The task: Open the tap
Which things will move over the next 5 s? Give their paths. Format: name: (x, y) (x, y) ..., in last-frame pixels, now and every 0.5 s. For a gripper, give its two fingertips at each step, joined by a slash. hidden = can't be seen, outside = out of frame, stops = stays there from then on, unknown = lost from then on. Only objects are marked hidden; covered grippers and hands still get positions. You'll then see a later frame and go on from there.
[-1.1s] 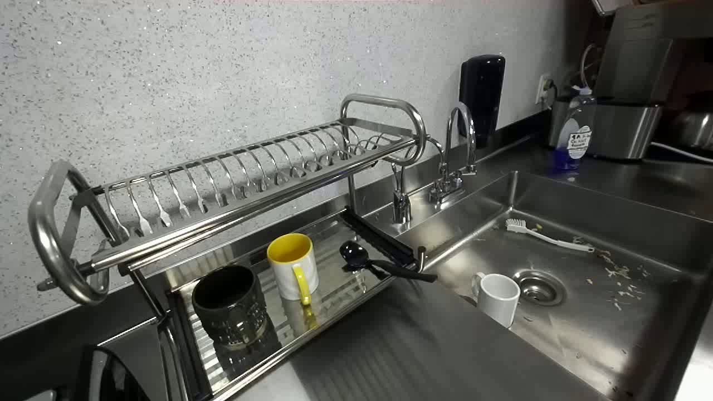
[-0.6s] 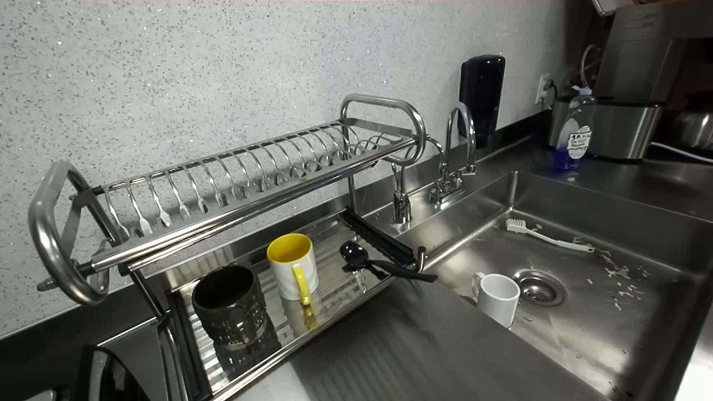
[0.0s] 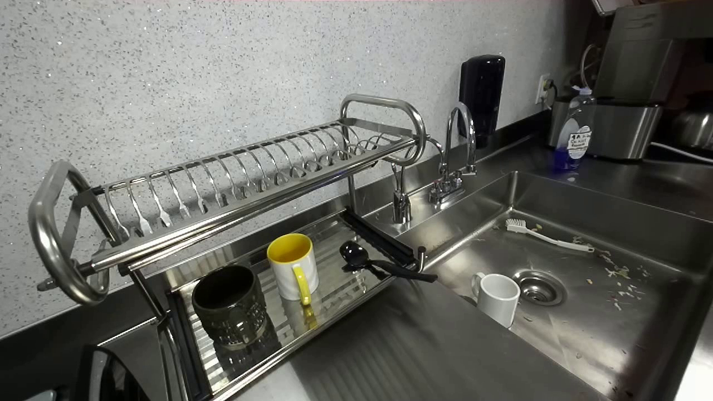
gripper: outside (654, 98)/(632, 110) (589, 123)/(568, 134) (582, 124)/(561, 135) (549, 147)/(527, 155) (519, 158)/(500, 164) (501, 166)/(493, 168) (494, 167)/(494, 167) (484, 167)/(484, 168) (477, 171)/(477, 171) (475, 170)/(475, 170)

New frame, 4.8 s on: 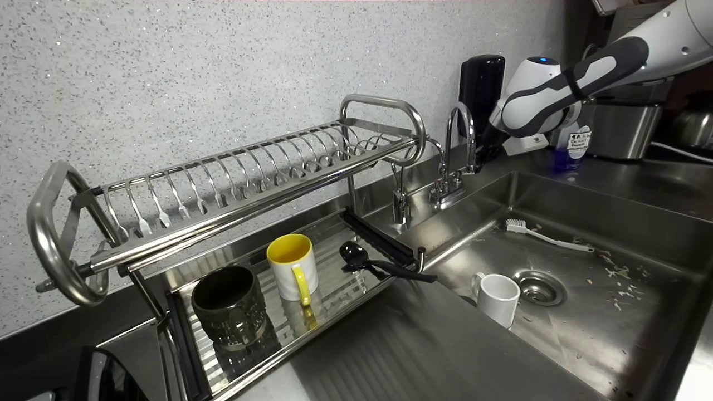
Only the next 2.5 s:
gripper: (476, 171)/(476, 171) (473, 169)/(473, 169) (472, 168)/(472, 168) (486, 158)/(485, 158) (514, 152)/(514, 152) (543, 146)/(542, 146)

